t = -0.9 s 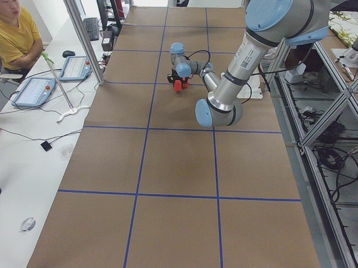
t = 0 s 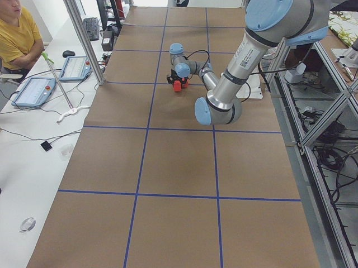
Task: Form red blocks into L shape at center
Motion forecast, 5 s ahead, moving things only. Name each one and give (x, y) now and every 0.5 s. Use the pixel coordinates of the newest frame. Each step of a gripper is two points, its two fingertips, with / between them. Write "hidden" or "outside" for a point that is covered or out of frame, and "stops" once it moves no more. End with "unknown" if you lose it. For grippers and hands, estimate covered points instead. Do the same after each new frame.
robot's left gripper: (174, 87)/(181, 87) (174, 87)/(181, 88) (174, 88)/(181, 88) (174, 88)/(181, 88) (174, 87)/(181, 88) (173, 87)/(180, 88) (172, 87)/(181, 87) (170, 84)/(182, 85) (169, 82)/(181, 83) (166, 82)/(179, 82) (148, 91)/(161, 88)

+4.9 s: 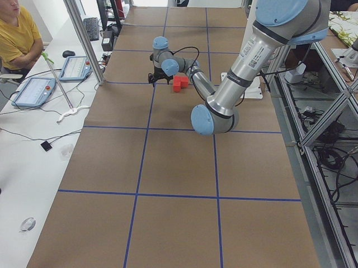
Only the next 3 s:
robot's left gripper: (154, 87)/(167, 85) (134, 110)/(146, 101) (133, 155)/(141, 140) (144, 179)/(150, 162) (148, 189)/(154, 170) (151, 191)/(157, 172) (151, 191)/(158, 172)

